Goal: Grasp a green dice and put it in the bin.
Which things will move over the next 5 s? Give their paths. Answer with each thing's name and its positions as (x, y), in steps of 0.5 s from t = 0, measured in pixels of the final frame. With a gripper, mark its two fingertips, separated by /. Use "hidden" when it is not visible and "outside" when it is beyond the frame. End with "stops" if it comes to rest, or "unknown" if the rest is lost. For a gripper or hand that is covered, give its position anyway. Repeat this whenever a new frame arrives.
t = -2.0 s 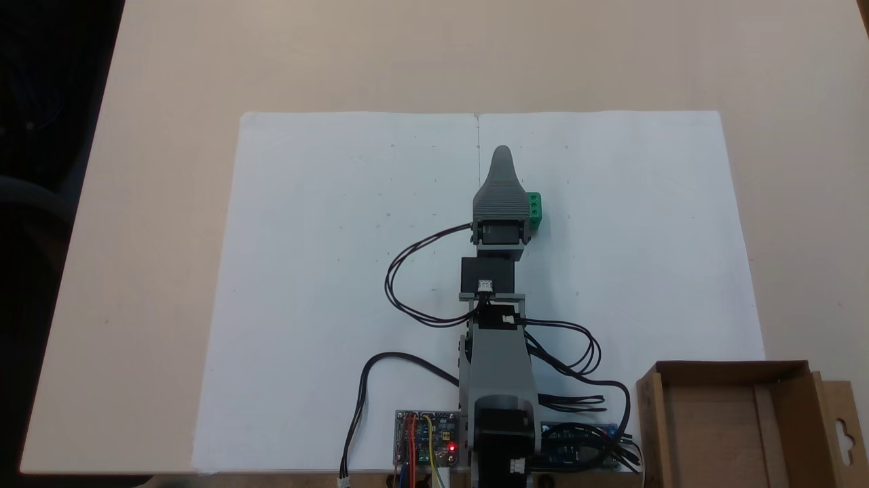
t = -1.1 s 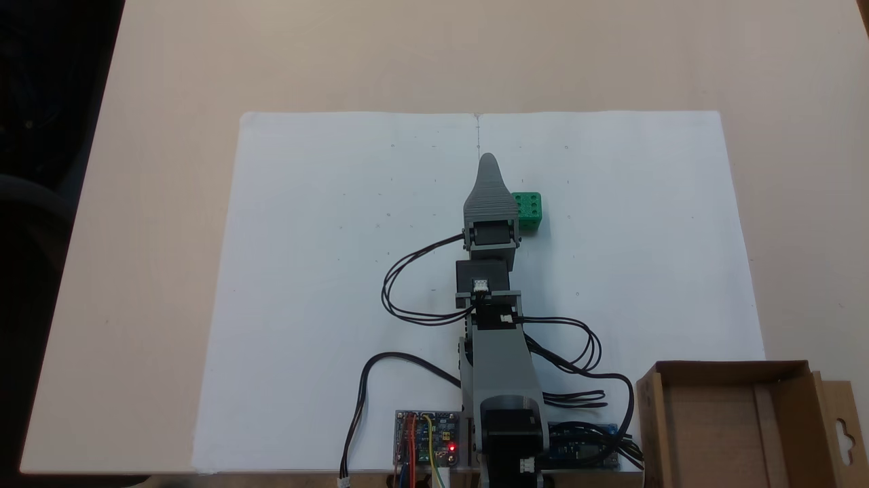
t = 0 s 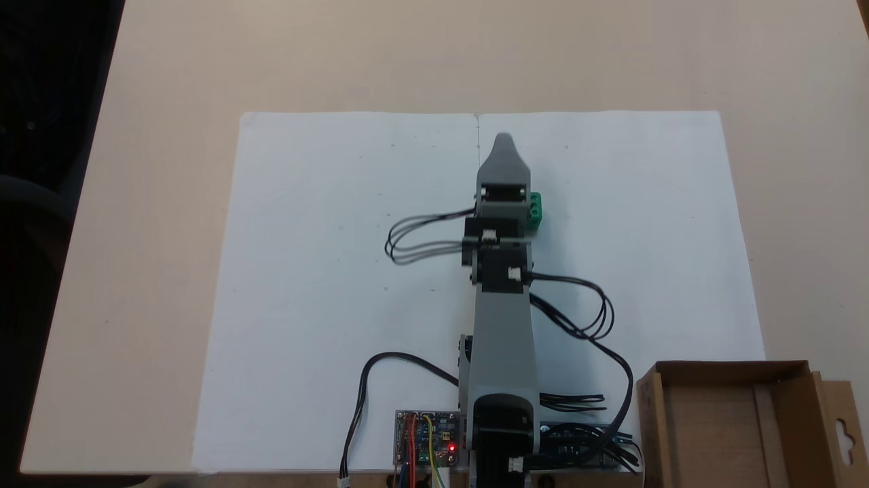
gripper: (503, 138)/(497, 180) (496, 153)/(492, 201) (512, 154)/(505, 201) (520, 162)/(515, 207) (528, 177)/(523, 220) (524, 186)/(520, 227) (522, 195)/(518, 234) (521, 189)/(518, 228) (521, 191)/(518, 229) (523, 193)/(520, 230) (524, 199)/(522, 233)

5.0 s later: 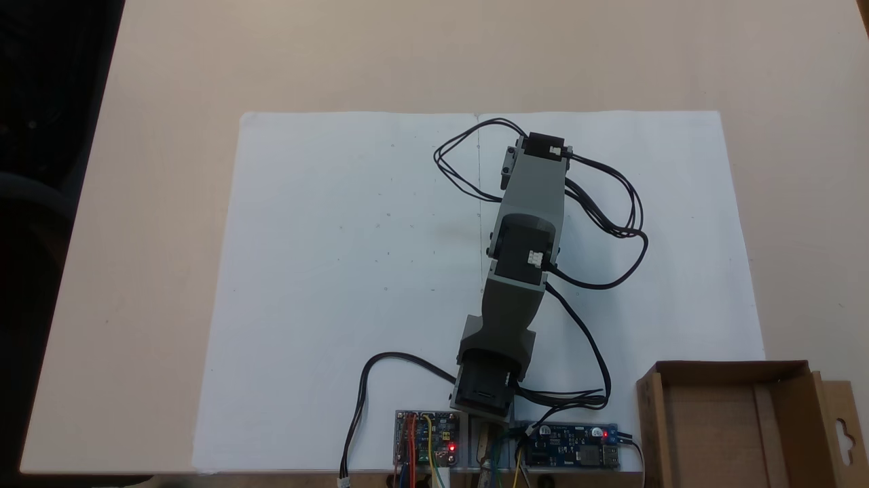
gripper: (524, 199)/(522, 233) (525, 209)/(524, 234) (566, 163)/(559, 185) (707, 185)/(682, 200) (808, 362)/(774, 356) (789, 412)/(757, 404) (817, 424)/(755, 410) (864, 286)/(799, 298) (719, 56)/(680, 102) (529, 64)/(516, 114) (510, 130)/(500, 173)

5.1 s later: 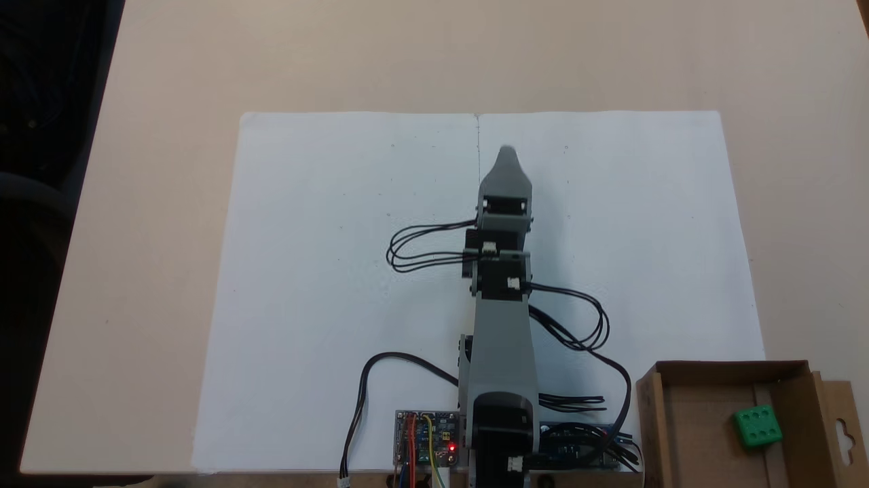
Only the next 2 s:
gripper: (506, 150)/(497, 192) (499, 182)/(493, 217) (502, 163)/(495, 191) (504, 156)/(498, 176) (504, 156)/(498, 176)

